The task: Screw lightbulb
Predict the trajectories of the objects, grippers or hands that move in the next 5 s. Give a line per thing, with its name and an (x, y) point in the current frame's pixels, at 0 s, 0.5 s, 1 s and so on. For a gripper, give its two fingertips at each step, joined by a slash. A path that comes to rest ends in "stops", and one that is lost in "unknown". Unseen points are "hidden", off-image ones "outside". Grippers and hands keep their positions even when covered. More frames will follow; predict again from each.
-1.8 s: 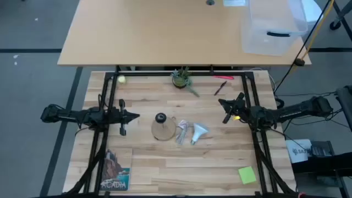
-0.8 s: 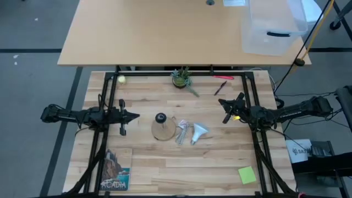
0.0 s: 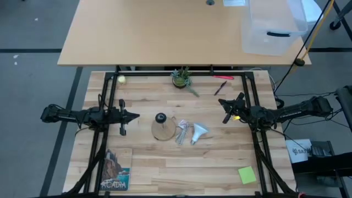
robot's right gripper: (218, 100)/(218, 100) (218, 100)/(218, 100) (218, 100)/(218, 100) (218, 100)/(218, 100) (218, 100)/(218, 100) (218, 100)/(218, 100) (210, 103)/(210, 103) (206, 114)/(206, 111) (205, 122)/(205, 112) (207, 120)/(208, 109) (211, 112)/(214, 101)

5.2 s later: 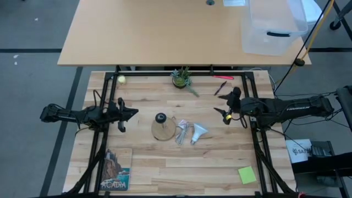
robot's left gripper: (139, 111)/(139, 111) (139, 109)/(139, 112) (139, 108)/(139, 114) (139, 109)/(139, 115) (142, 109)/(142, 114) (143, 105)/(144, 110) (143, 103)/(144, 109) (143, 103)/(144, 109) (144, 107)/(145, 113) stops
robot's right gripper: (214, 108)/(218, 98) (219, 113)/(225, 106) (211, 126)/(214, 120) (211, 134)/(214, 126) (209, 133)/(211, 122) (210, 139)/(213, 134) (203, 143)/(208, 139) (191, 143)/(197, 140) (189, 134)/(197, 133) (193, 130)/(202, 128) (198, 127)/(207, 125)

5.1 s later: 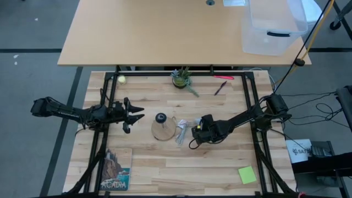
white light bulb: (200, 127) (199, 126) (196, 123) (191, 116) (185, 109) (177, 108) (163, 110) (158, 109) (158, 110) stops
robot's right gripper: (199, 127)/(208, 124) (199, 126)/(205, 125) (193, 125)/(198, 123) (192, 115)/(196, 112) (180, 109)/(185, 103) (169, 112)/(172, 106) (156, 114)/(158, 107) (152, 113)/(154, 106) stops

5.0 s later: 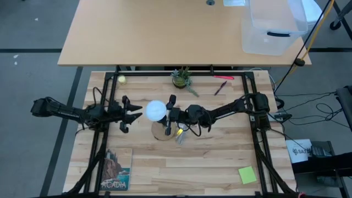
robot's left gripper: (143, 108)/(143, 114) (139, 98)/(140, 106) (154, 100)/(154, 108) (155, 101)/(155, 109) (157, 102)/(157, 110) (157, 101)/(157, 108) (157, 101)/(157, 108) (157, 101)/(157, 108) (157, 101)/(157, 108) (157, 101)/(157, 108) (157, 96)/(158, 103)
robot's right gripper: (151, 115)/(152, 108) (151, 115)/(152, 108) (151, 116)/(152, 109) (151, 117)/(152, 110) (151, 118)/(153, 108) (155, 120)/(159, 107) (161, 123)/(166, 110) (170, 126)/(174, 113) (167, 121)/(168, 111) (171, 125)/(175, 115) (168, 124)/(173, 114)

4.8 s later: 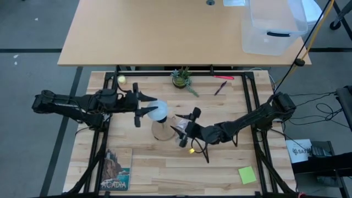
robot's left gripper: (157, 98)/(158, 106) (160, 97)/(161, 104) (160, 97)/(161, 104) (160, 99)/(161, 106) (160, 98)/(160, 105) (160, 98)/(160, 105) (160, 98)/(160, 105) (159, 96)/(160, 104) (156, 94)/(158, 102) (143, 101)/(143, 109) (146, 107)/(147, 113)
robot's right gripper: (171, 125)/(176, 115) (166, 121)/(170, 111) (164, 121)/(167, 111) (164, 121)/(167, 111) (163, 118)/(166, 108) (162, 121)/(164, 111) (162, 127)/(164, 116) (163, 127)/(165, 116) (163, 127)/(165, 116) (163, 125)/(166, 114) (170, 120)/(173, 110)

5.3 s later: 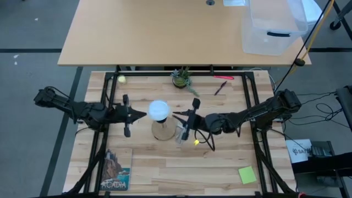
robot's left gripper: (146, 113)/(146, 113) (145, 114)/(145, 114) (146, 109)/(146, 109) (147, 108)/(147, 108) (147, 108)/(147, 108) (147, 104)/(147, 104) (143, 103)/(143, 103) (149, 113)/(149, 113) (149, 112)/(149, 112) (150, 107)/(150, 107) (150, 103)/(150, 103)
robot's right gripper: (173, 114)/(173, 112) (173, 107)/(173, 107) (172, 108)/(172, 108) (171, 108)/(171, 108) (170, 108)/(170, 108) (170, 112)/(170, 112) (172, 110)/(172, 110) (170, 101)/(170, 101) (169, 104)/(169, 104) (170, 107)/(170, 107) (170, 111)/(170, 111)

